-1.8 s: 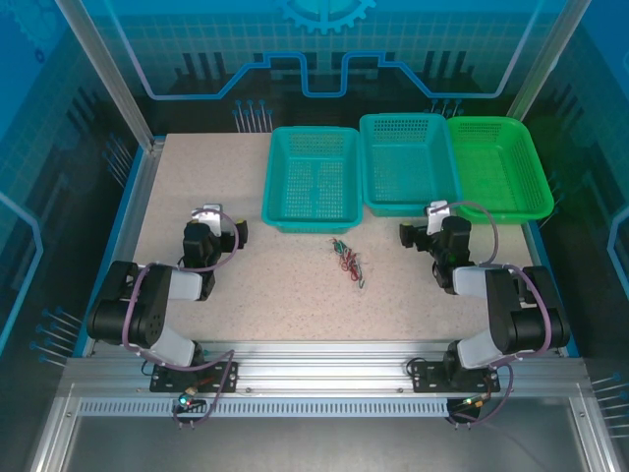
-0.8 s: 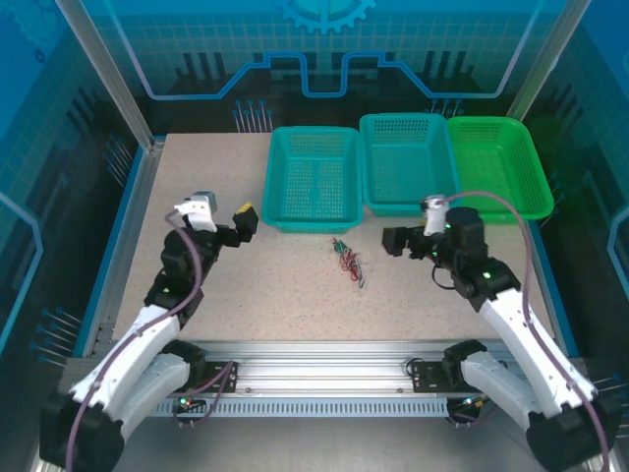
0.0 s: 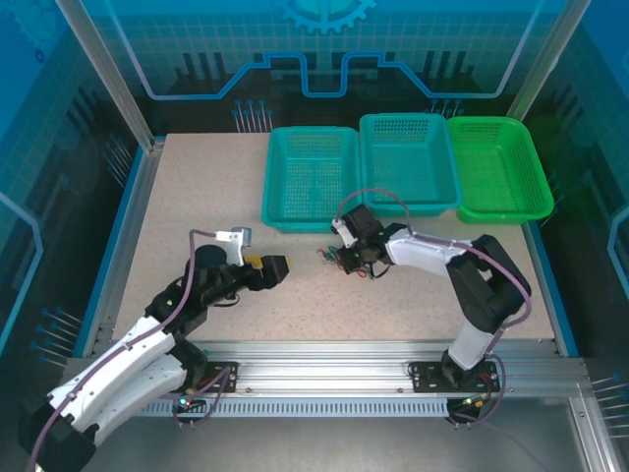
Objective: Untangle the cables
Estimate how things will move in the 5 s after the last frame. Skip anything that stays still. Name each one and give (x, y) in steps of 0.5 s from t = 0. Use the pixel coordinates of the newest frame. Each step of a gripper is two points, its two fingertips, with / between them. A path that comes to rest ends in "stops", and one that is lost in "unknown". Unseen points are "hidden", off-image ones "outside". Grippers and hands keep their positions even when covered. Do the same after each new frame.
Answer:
red cable: (343, 262) (349, 261) (347, 256) (346, 252) (350, 250) (351, 252) (339, 259) (333, 261) (319, 261) (318, 263) (279, 273)
red cable: (352, 266) (361, 266) (359, 262) (358, 258) (366, 257) (386, 261) (403, 268) (404, 269) (397, 268) (411, 269) (433, 273)
green cable: (343, 259) (349, 258) (347, 253) (346, 249) (358, 249) (379, 255) (389, 260) (391, 262) (392, 265) (410, 268) (432, 273)
green cable: (347, 261) (353, 262) (351, 257) (350, 253) (359, 254) (376, 260) (384, 265) (387, 265) (394, 273) (412, 279) (432, 284)
white cable: (344, 260) (347, 260) (343, 252) (340, 247) (351, 249) (372, 257) (382, 263) (385, 265) (390, 268) (409, 272) (430, 278)
robot's left gripper: (262, 258)/(287, 259) (286, 251)/(304, 259) (306, 240)/(317, 232) (319, 230)/(322, 221) (320, 227)/(320, 227) (289, 243)/(289, 243) (254, 240)/(254, 240) (257, 248)/(258, 247) (239, 251)/(239, 251) (225, 258)/(225, 258) (192, 251)/(192, 251)
robot's right gripper: (345, 258)/(345, 258) (354, 257)/(355, 257) (352, 250)/(352, 250) (349, 243)/(349, 243) (352, 242)/(352, 242) (387, 252)/(388, 252) (425, 262)/(428, 264) (372, 262)/(394, 262) (370, 258)/(370, 258) (402, 259)/(403, 259) (440, 258)/(440, 258)

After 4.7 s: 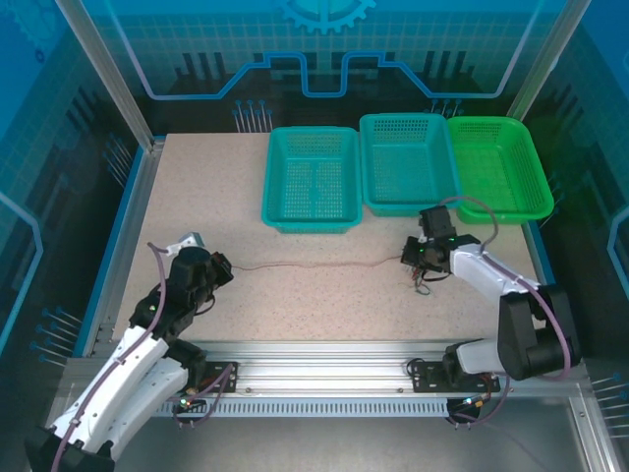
red cable: (319, 265) (253, 278) (241, 261) (218, 113) (288, 159) (318, 189) (317, 205) stops
red cable: (420, 270) (441, 275) (440, 281) (441, 277) (441, 277) (441, 277) (441, 277) (438, 280) (435, 272) (382, 235) (365, 238)
green cable: (420, 269) (440, 275) (434, 269) (432, 265) (432, 265) (432, 265) (432, 265) (433, 269) (432, 261) (375, 233) (358, 237)
green cable: (421, 280) (440, 286) (435, 277) (434, 273) (434, 273) (434, 273) (434, 273) (435, 276) (438, 269) (371, 234) (353, 240)
white cable: (419, 273) (438, 280) (432, 269) (431, 266) (431, 266) (431, 266) (431, 266) (432, 268) (432, 263) (371, 228) (355, 234)
robot's left gripper: (222, 259)/(223, 259) (194, 249)/(194, 249) (182, 178)/(182, 178) (207, 51)/(207, 51) (279, 72)/(279, 72) (298, 149)/(300, 148) (285, 144)/(300, 140) (292, 181)/(307, 185) (287, 180)/(308, 185) (305, 184)/(324, 182) (344, 208)/(354, 204)
robot's right gripper: (411, 256)/(411, 256) (437, 261)/(437, 261) (412, 239)/(432, 250) (412, 206)/(443, 219) (416, 209)/(448, 223) (421, 214)/(452, 229) (435, 231)/(465, 252) (424, 258)/(446, 274) (437, 260)/(437, 260) (380, 229)/(381, 229) (364, 235)/(364, 235)

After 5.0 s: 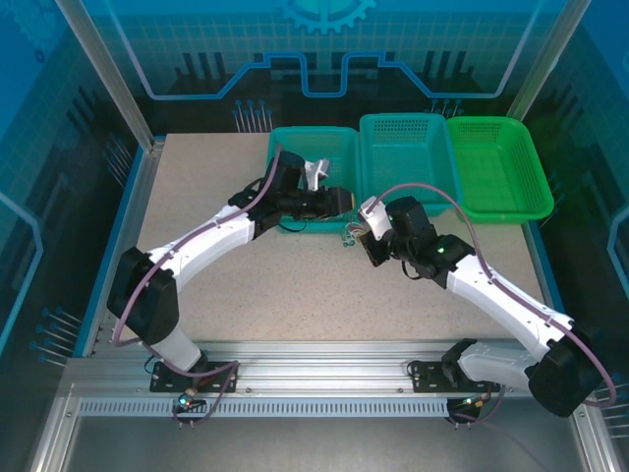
red cable: (365, 238) (365, 235) (379, 238) (389, 258) (387, 259) (388, 253) (389, 249) (390, 241) (387, 227) (381, 227) (370, 219)
green cable: (358, 237) (358, 235) (372, 236) (383, 256) (379, 254) (379, 250) (380, 248) (381, 243) (376, 234) (385, 244) (380, 244)
green cable: (353, 240) (354, 238) (371, 241) (384, 263) (378, 260) (378, 256) (377, 253) (377, 246) (373, 235) (383, 247) (390, 265)
white cable: (355, 234) (356, 232) (371, 235) (382, 254) (378, 254) (379, 251) (379, 250) (378, 244) (373, 233) (383, 243) (384, 250)
robot's left gripper: (344, 208)/(354, 204) (356, 212)/(358, 211) (348, 202)/(348, 202) (345, 194)/(345, 194) (368, 227)/(382, 225) (376, 226)/(376, 226) (378, 229)/(378, 229) (380, 228)/(380, 228) (376, 214)/(376, 213) (353, 202)/(353, 202) (340, 189)/(341, 189)
robot's right gripper: (364, 235)/(364, 235) (366, 231)/(367, 231) (368, 224)/(371, 223) (392, 261)/(393, 261) (386, 247)/(387, 247) (381, 247)/(387, 247) (387, 256)/(405, 260) (378, 242)/(401, 246) (380, 233)/(391, 235) (385, 243)/(400, 247) (399, 259)/(425, 269)

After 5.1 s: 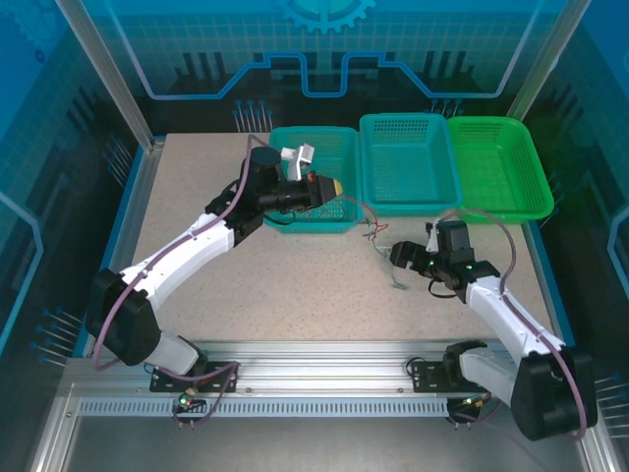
red cable: (368, 217) (369, 213) (367, 203) (359, 200) (341, 219) (329, 219) (316, 219) (308, 216) (314, 199) (320, 183) (320, 183)
green cable: (378, 243) (373, 237) (371, 230) (359, 226) (341, 229) (369, 229) (396, 229) (419, 230) (423, 234) (426, 238) (429, 239)
green cable: (391, 268) (368, 265) (366, 261) (357, 254) (347, 244) (348, 245) (349, 245) (352, 245) (362, 241) (372, 237) (377, 234)
white cable: (383, 251) (372, 249) (372, 242) (362, 236) (345, 235) (348, 236) (351, 237) (355, 238) (363, 235) (371, 233) (375, 232)
robot's left gripper: (340, 189)/(341, 189) (343, 190)/(344, 190) (342, 185)/(342, 185) (319, 160)/(320, 160) (313, 189)/(313, 189) (308, 199)/(308, 198) (285, 194)/(286, 193) (217, 186)/(217, 186) (227, 161)/(227, 161) (254, 107)/(255, 107) (294, 147)/(297, 145)
robot's right gripper: (395, 253)/(421, 262) (369, 231)/(391, 229) (382, 239)/(389, 240) (401, 259)/(401, 259) (373, 240)/(388, 239) (338, 259)/(354, 254) (357, 255)/(357, 255) (432, 262)/(432, 262) (430, 269)/(431, 269) stops

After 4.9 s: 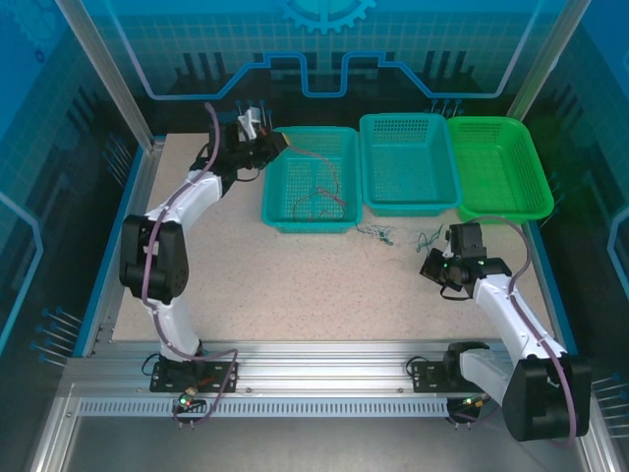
red cable: (323, 179) (308, 198) (300, 197) stops
green cable: (429, 240) (429, 237) (416, 225) (398, 211) (395, 201) (399, 199) (404, 200) (408, 201) (413, 202) (452, 179) (434, 178)
green cable: (377, 234) (377, 234) (378, 235) (380, 245) (371, 251) (386, 268) (377, 272) (368, 276) (359, 279) (431, 238) (418, 246)
white cable: (375, 232) (375, 232) (376, 231) (381, 229) (378, 237) (380, 250) (373, 253) (367, 256) (360, 259) (430, 223) (416, 231)
robot's left gripper: (289, 142)/(289, 142) (267, 159)/(296, 153) (286, 174)/(311, 182) (346, 211)/(362, 234) (373, 204)/(380, 215) (376, 212)/(379, 226) (395, 215)/(398, 220) (373, 245)/(374, 246) (359, 252)/(359, 253) (342, 261)/(348, 264) (359, 225)/(373, 238)
robot's right gripper: (427, 268)/(428, 269) (427, 265)/(428, 266) (420, 252)/(420, 252) (406, 230)/(407, 230) (402, 229)/(402, 229) (407, 227)/(407, 227) (402, 226)/(402, 226) (452, 213)/(452, 213) (462, 182)/(462, 183) (490, 155)/(490, 156) (456, 168)/(457, 168)

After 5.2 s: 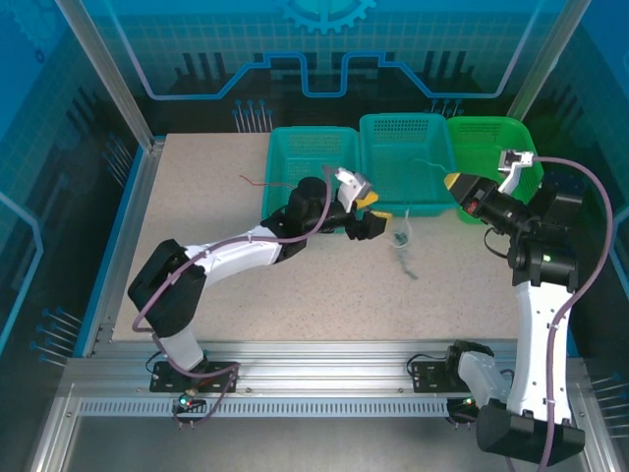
green cable: (421, 180) (404, 186) (412, 196) (441, 185) (478, 148) (430, 156) (397, 169) (384, 174) stops
green cable: (404, 254) (373, 259) (364, 268) (350, 276) (345, 277) stops
white cable: (402, 239) (372, 252) (365, 262) (352, 272) (347, 276) (347, 276) (347, 276) (347, 276) (347, 276) (351, 274) (361, 265)
robot's left gripper: (376, 199)/(390, 217) (390, 223)/(393, 228) (372, 246)/(372, 246) (329, 264)/(329, 264) (327, 262)/(329, 263) (314, 240)/(335, 253) (295, 225)/(321, 239) (299, 250)/(322, 254) (325, 266)/(342, 272) (339, 281)/(345, 283) (337, 283)/(338, 283)
robot's right gripper: (448, 178)/(448, 178) (432, 185)/(433, 185) (475, 179)/(475, 179) (535, 154)/(535, 154) (495, 144)/(496, 145) (446, 142)/(446, 143) (409, 145)/(422, 161) (394, 185)/(417, 194) (360, 268)/(377, 271) (367, 271)/(367, 271) (397, 247)/(398, 247)

